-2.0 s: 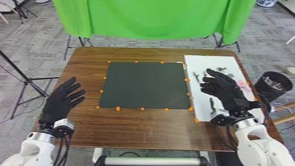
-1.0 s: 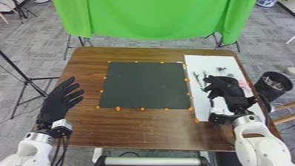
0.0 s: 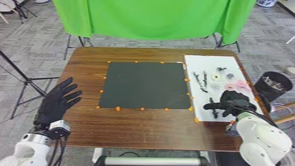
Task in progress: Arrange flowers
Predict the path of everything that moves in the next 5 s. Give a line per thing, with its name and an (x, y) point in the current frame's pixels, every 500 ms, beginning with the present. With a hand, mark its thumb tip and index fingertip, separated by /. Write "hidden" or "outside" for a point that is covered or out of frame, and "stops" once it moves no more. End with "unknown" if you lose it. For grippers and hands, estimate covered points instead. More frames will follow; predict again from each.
right hand: (204, 107)/(221, 101) (205, 109)/(218, 102) (207, 112)/(214, 102) (209, 109)/(215, 100) (210, 103)/(220, 96) (212, 98)/(224, 91) (211, 102)/(220, 96) (209, 107)/(216, 100) (209, 107)/(214, 101) (209, 103)/(217, 98) (207, 107)/(218, 99)

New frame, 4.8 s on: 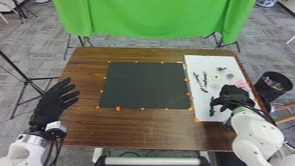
single-stem green leafy sprig: (212, 107) (212, 107) (209, 105) (206, 104) (206, 104) (207, 104) (207, 103) (207, 96) (190, 82) (161, 81) hidden
right hand: (210, 104)/(220, 97) (202, 111)/(216, 103) (202, 112)/(211, 105) (203, 109)/(209, 104) (202, 104)/(210, 99) (199, 105)/(210, 99) (202, 105)/(208, 100) (204, 97)/(208, 93) (186, 83)/(191, 80) (158, 81)/(161, 78) (137, 87)/(139, 83)

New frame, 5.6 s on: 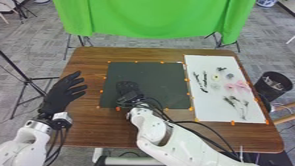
left hand: (85, 93)/(87, 87) (89, 90)/(91, 84) (90, 90)/(93, 84) (91, 91)/(93, 85) (89, 91)/(91, 86) (80, 93)/(82, 87) (77, 100)/(78, 94) (76, 102)/(78, 95) stops
right hand: (118, 96)/(118, 90) (116, 96)/(116, 89) (115, 96)/(115, 89) (114, 97)/(114, 90) (114, 97)/(116, 90) (121, 93)/(130, 84) (167, 77)/(179, 70) (221, 91)/(238, 86) (231, 103)/(245, 96) (236, 108)/(246, 101) (235, 109)/(244, 102)

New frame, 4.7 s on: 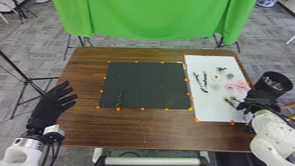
three-branch light green sprig: (237, 106) (236, 107) (229, 98) (196, 82) (165, 81) (146, 91) (141, 91) (139, 93) (139, 96) stops
left hand: (75, 102)/(77, 96) (75, 102)/(77, 96) (75, 103)/(76, 97) (74, 103)/(76, 97) (76, 103)/(78, 97) (79, 103)/(80, 96) (80, 102)/(82, 95) (81, 102)/(83, 96) (81, 102)/(83, 96) (81, 103)/(83, 97) (78, 104)/(80, 98)
right hand: (237, 108)/(245, 102) (233, 110)/(244, 103) (229, 102)/(235, 96) (197, 85)/(203, 81) (167, 83)/(172, 79) (148, 93)/(152, 88) (142, 95)/(146, 90) (141, 95)/(145, 90) (139, 98)/(144, 91) (138, 92)/(145, 85) (154, 76)/(168, 70)

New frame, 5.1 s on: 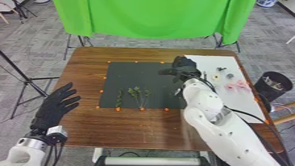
forked dark green sprig: (201, 82) (201, 82) (201, 82) (201, 81) (203, 81) (201, 79) (194, 77) (182, 75) (172, 91) (170, 94) (167, 94)
right hand: (159, 72)/(173, 67) (194, 76)/(206, 71) (195, 80)/(205, 74) (196, 83)/(204, 77) (198, 83)/(202, 78) (195, 80)/(200, 75) (188, 76)/(194, 72) (175, 74)/(182, 70) (169, 91)/(173, 86) (167, 94)/(171, 88) (163, 95)/(167, 89)

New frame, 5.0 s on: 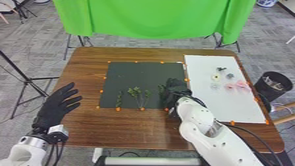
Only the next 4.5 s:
right hand: (163, 95)/(167, 89) (164, 95)/(168, 89) (163, 95)/(169, 89) (161, 95)/(168, 89) (164, 94)/(171, 87) (172, 82)/(187, 76) (198, 85)/(209, 77) (211, 90)/(217, 82) (213, 90)/(217, 83) (210, 87)/(213, 81)

